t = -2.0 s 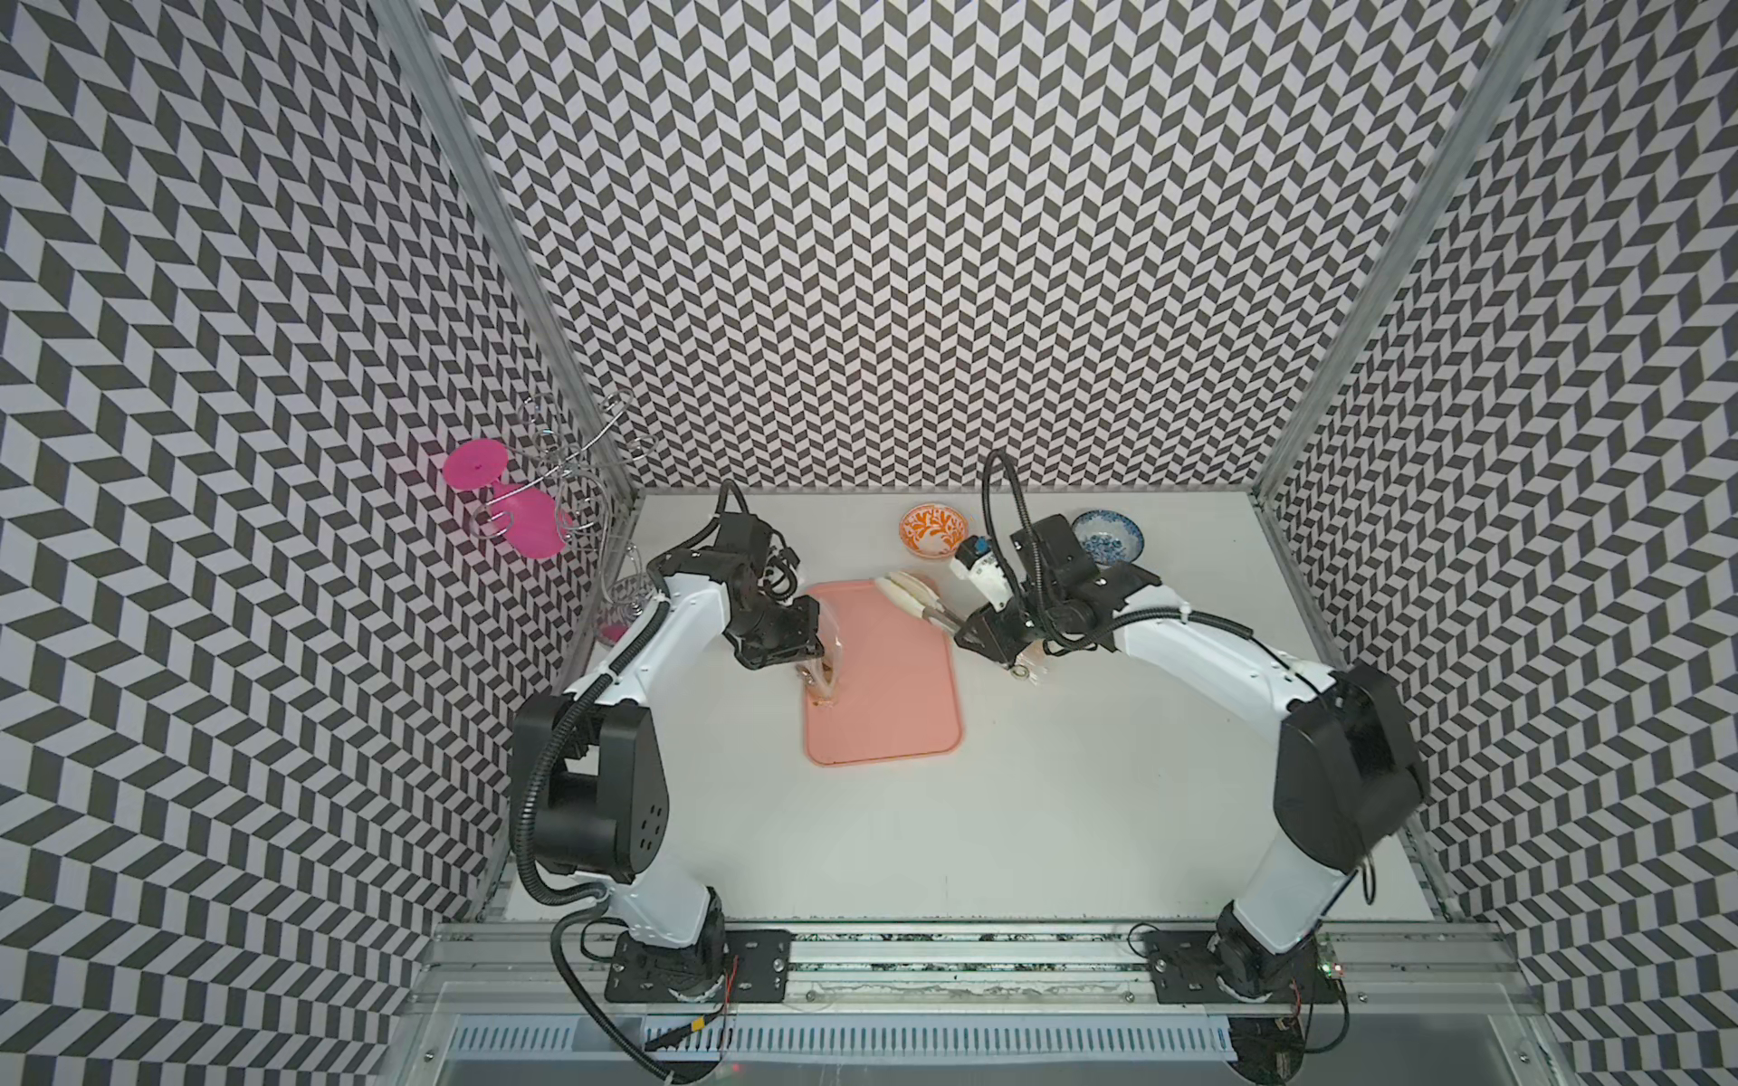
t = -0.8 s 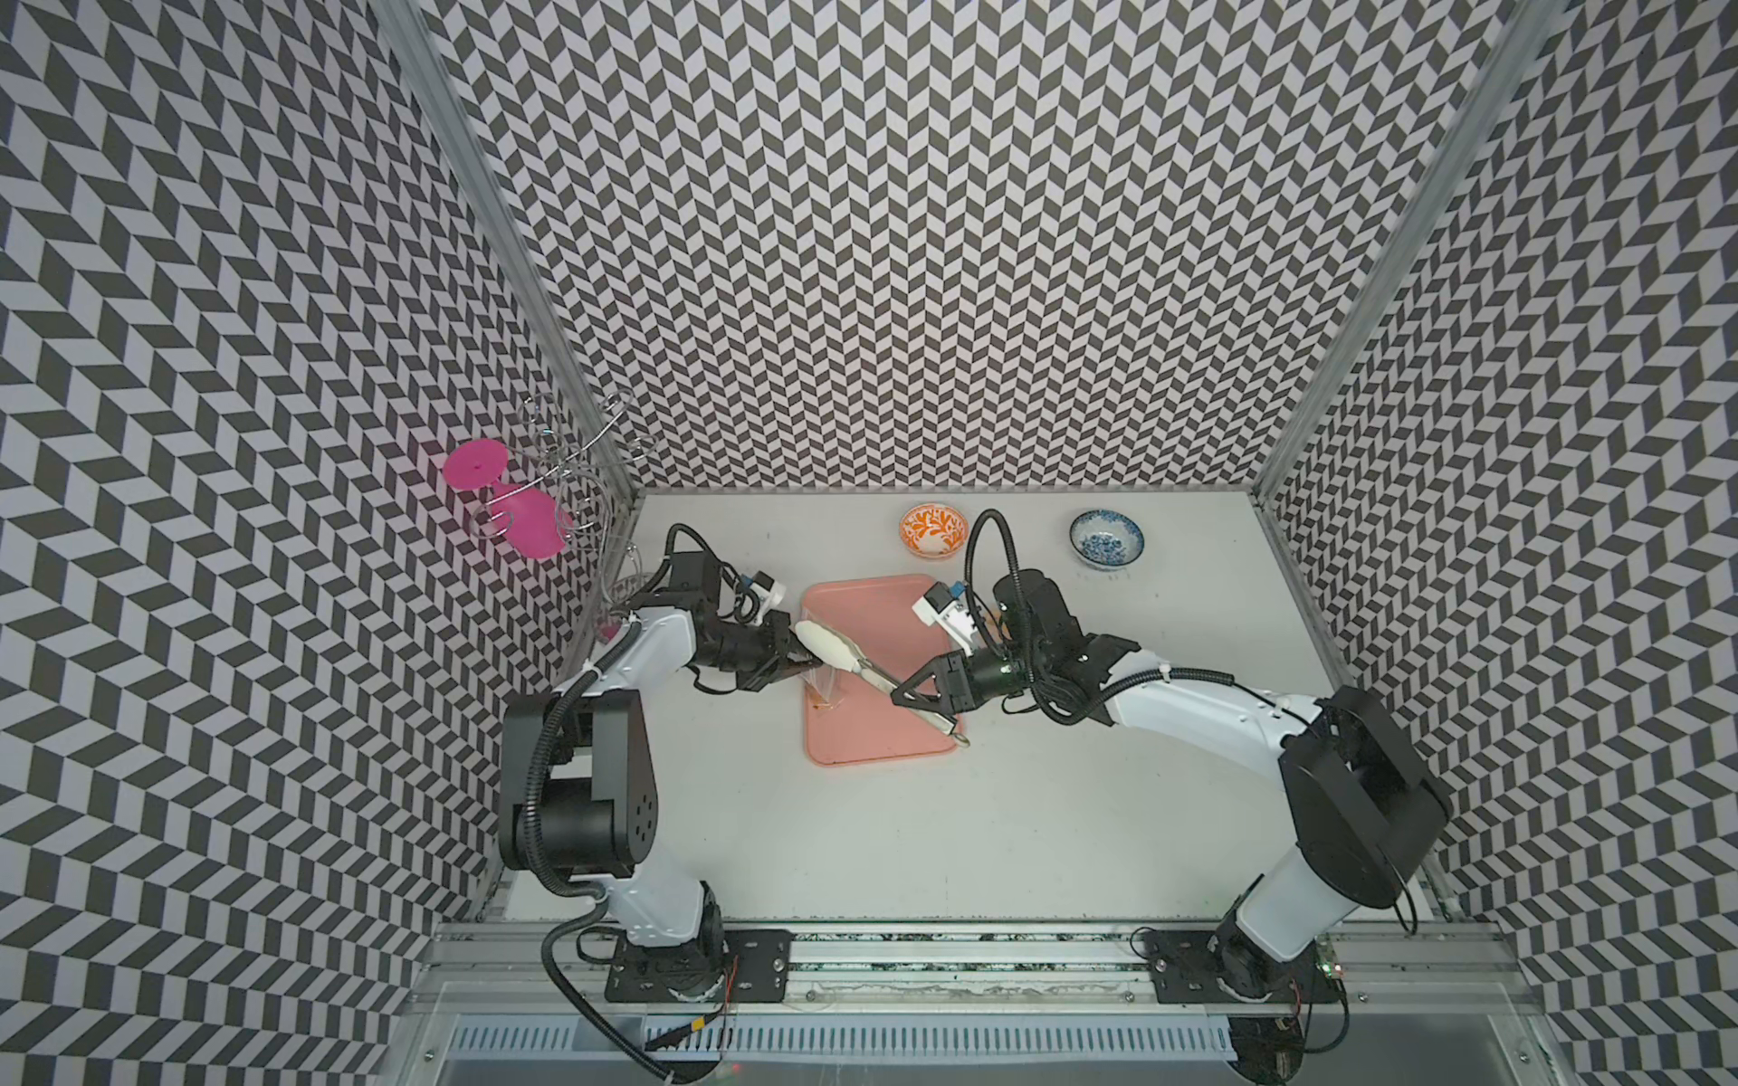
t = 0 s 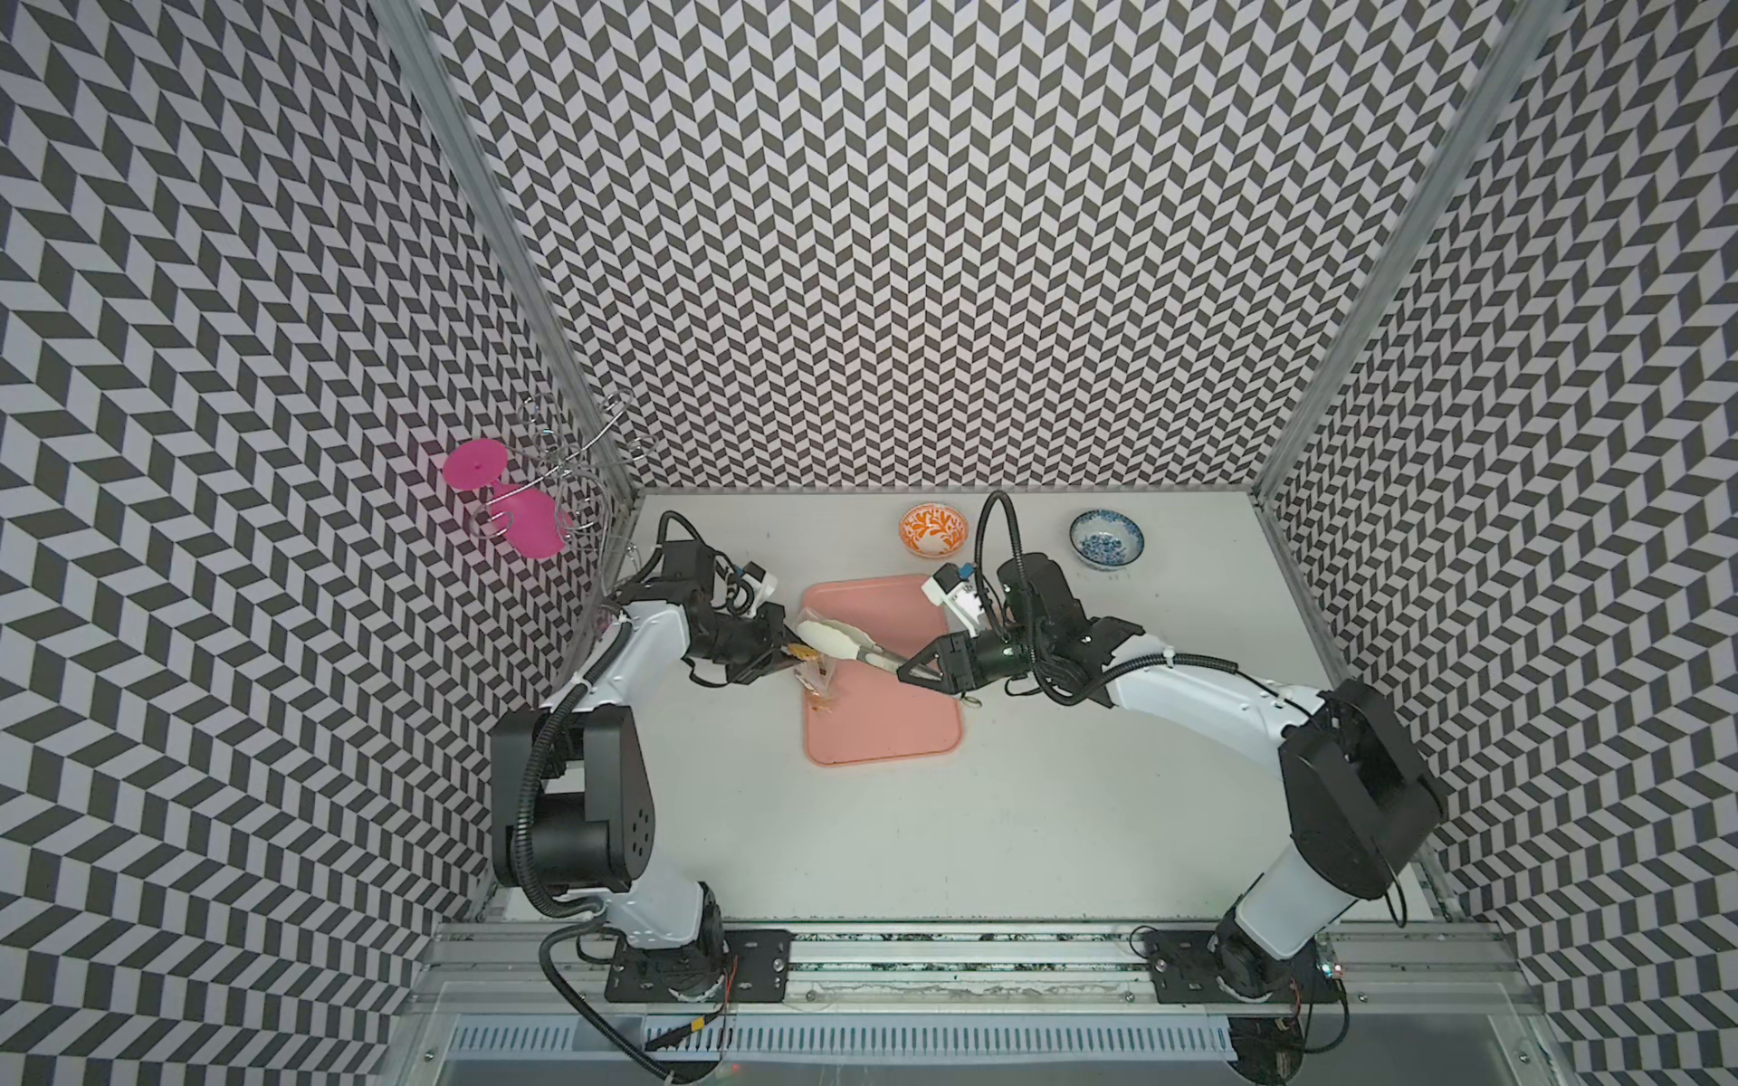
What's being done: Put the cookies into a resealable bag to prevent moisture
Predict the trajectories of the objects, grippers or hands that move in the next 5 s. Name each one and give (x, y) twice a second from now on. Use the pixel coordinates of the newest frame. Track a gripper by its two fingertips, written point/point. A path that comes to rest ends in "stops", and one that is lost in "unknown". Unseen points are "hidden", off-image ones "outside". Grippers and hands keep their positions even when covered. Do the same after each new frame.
clear resealable bag with cookies: (815, 671) (815, 668) (815, 662) (821, 650) (831, 657) (864, 711) (867, 753) (869, 760) (871, 760) (876, 755) (911, 745)
metal tongs with cream tips: (885, 662) (894, 657) (904, 646) (950, 641) (924, 686) (905, 693) stops
left gripper: (804, 657)/(804, 652) (804, 646)/(804, 641) (807, 643)/(807, 638) (816, 638)/(815, 633) (830, 649)/(828, 644) (861, 702)/(859, 697) (864, 732)/(861, 726) (866, 738)/(864, 733) (865, 741)/(863, 735) (858, 730)/(859, 712) (860, 697)/(870, 653)
right gripper: (896, 676)/(904, 665) (904, 673)/(912, 662) (915, 662)/(923, 652) (959, 656)/(969, 643) (935, 710)/(952, 694) (909, 722)/(930, 708) (913, 749)/(944, 730) (891, 776)/(923, 757) (888, 761)/(903, 751) (897, 748)/(905, 743) (939, 733)/(943, 728)

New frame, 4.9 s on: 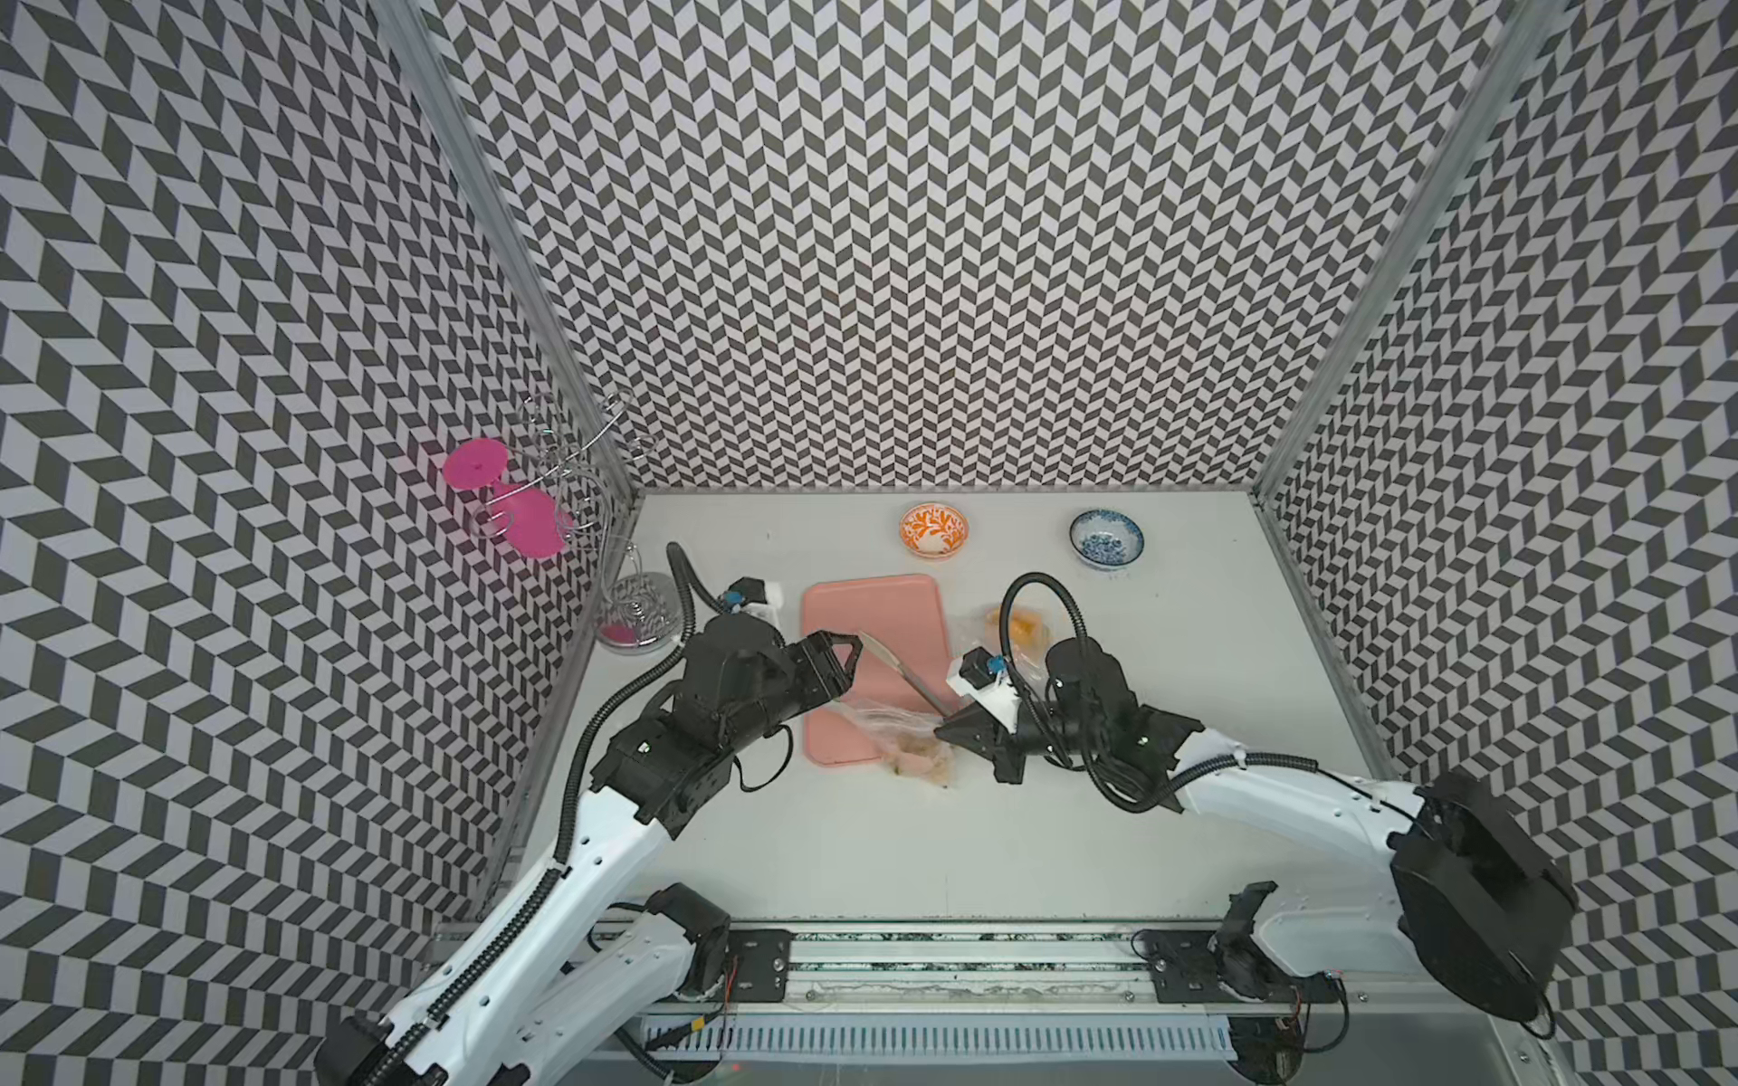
clear resealable bag with cookies: (904, 744) (940, 749) (948, 752) (945, 752) (945, 749) (948, 743) (952, 736) stops
left gripper: (844, 687)/(861, 638) (923, 736)/(904, 711) (951, 747)/(948, 706) (961, 728)/(959, 719) (960, 724)/(959, 718) (949, 719)/(949, 714) (931, 711)/(931, 706) (921, 709)/(921, 704) stops
right gripper: (934, 733)/(940, 728) (956, 733)/(959, 728) (961, 730)/(964, 725) (964, 728)/(967, 722) (969, 721)/(972, 715) (978, 713)/(980, 708) (989, 712)/(992, 707) (996, 713)/(999, 708) (1002, 711)/(1005, 706) (1002, 711)/(1013, 690) (966, 715)/(978, 681)

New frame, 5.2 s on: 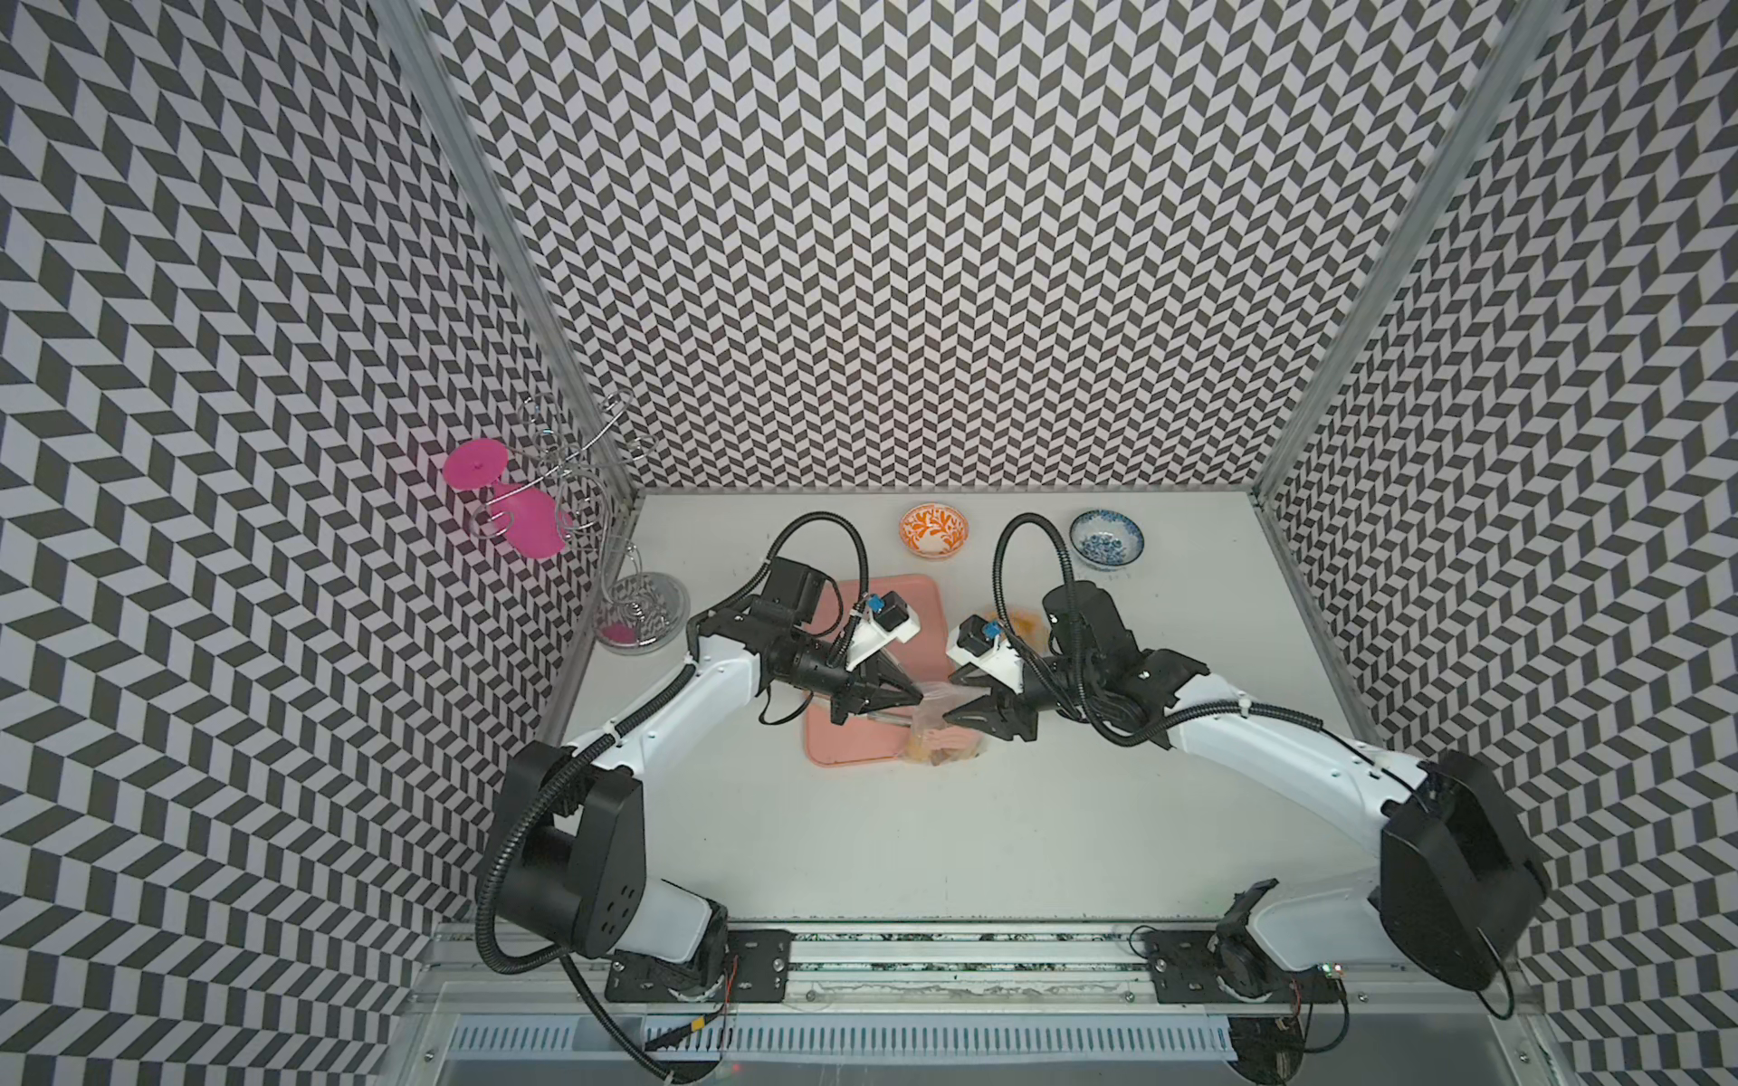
clear resealable bag with cookies: (942, 725) (942, 733) (941, 735) (940, 735) (938, 738) (937, 738) (939, 740) (942, 737) (959, 729) (1010, 729) (1000, 745)
left gripper: (923, 700)/(923, 695) (921, 706)/(921, 700) (920, 708)/(920, 702) (919, 707)/(919, 702) (921, 709)/(921, 703) (917, 709)/(917, 703) (915, 710)/(915, 705) (920, 709)/(920, 704) (937, 705)/(937, 699) (986, 708)/(986, 702) (992, 722)/(992, 717)
right gripper: (942, 717)/(953, 679) (921, 719)/(929, 703) (920, 717)/(922, 711) (921, 717)/(924, 711) (933, 717)/(936, 711) (956, 715)/(959, 710) (980, 716)/(982, 710) (999, 717)/(1002, 711) (1025, 711)/(1028, 706) (1072, 704)/(1077, 695) (1041, 728)/(1062, 708)

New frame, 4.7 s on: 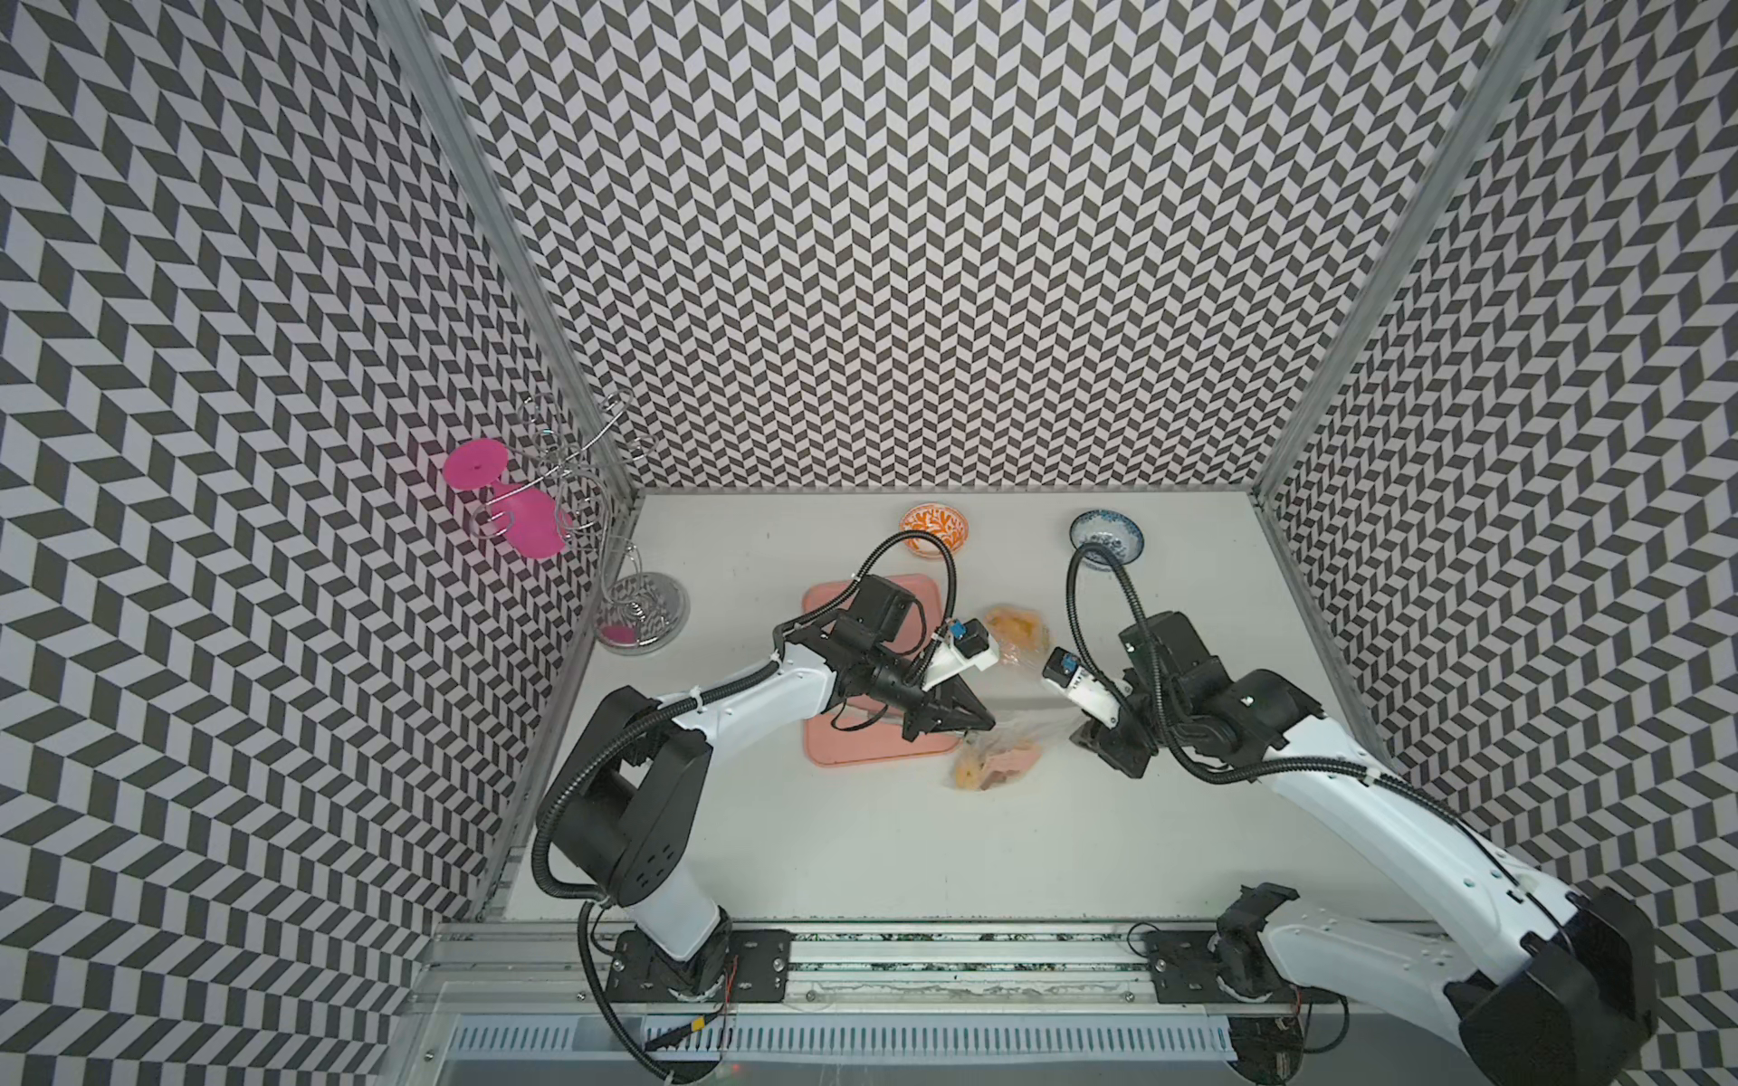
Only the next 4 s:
clear resealable bag with cookies: (1005, 744) (997, 747) (994, 744) (994, 741) (994, 736) (998, 735) (1014, 722) (1019, 696) (1021, 684)
left gripper: (994, 725)/(994, 719) (991, 719)/(991, 714) (980, 714)/(980, 709) (972, 716)/(972, 711) (967, 711)/(967, 706) (965, 707)/(965, 702) (980, 685)/(980, 679) (984, 646)/(982, 641) (978, 624)/(959, 595)
right gripper: (1070, 738)/(1081, 719) (1016, 719)/(1046, 698) (994, 711)/(1008, 698) (1006, 719)/(1009, 713) (1025, 712)/(1028, 706) (1041, 718)/(1044, 712) (1060, 694)/(1063, 688) (1058, 661)/(1063, 654) (1051, 622)/(1070, 603)

